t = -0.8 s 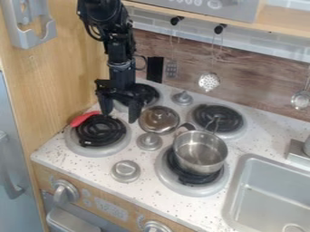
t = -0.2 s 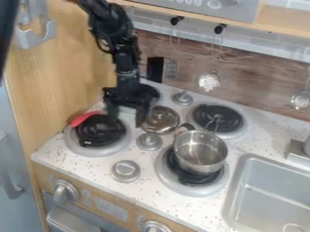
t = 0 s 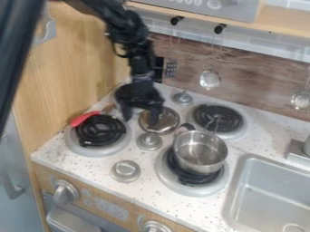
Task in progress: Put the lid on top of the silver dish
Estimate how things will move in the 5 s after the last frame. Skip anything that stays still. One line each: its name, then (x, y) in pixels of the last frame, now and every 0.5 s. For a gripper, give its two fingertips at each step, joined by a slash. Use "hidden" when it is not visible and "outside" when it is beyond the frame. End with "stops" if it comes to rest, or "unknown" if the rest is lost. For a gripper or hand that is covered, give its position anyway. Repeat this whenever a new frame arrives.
silver pot lid: (159, 120) (159, 120) (160, 120) (163, 120) (167, 117) (160, 100) (156, 100) (160, 107) (182, 117) (193, 126) (189, 135)
black robot gripper: (127, 121)/(153, 126) (147, 119)/(168, 125) (154, 120)/(170, 124) (158, 121)/(169, 124) (164, 118)/(170, 121) (156, 103)/(162, 106) (152, 103)/(158, 105) (156, 110)/(162, 112) (178, 118)/(184, 120) (189, 127)/(195, 129) (184, 137)/(190, 140)

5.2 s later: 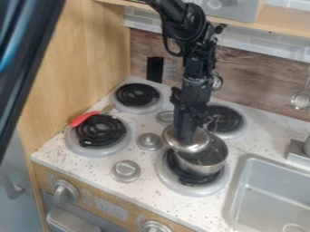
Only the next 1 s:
silver pot lid: (186, 139) (197, 145) (201, 149)
black robot gripper: (181, 141)/(187, 144) (192, 147)/(197, 150) (195, 151)/(201, 153)

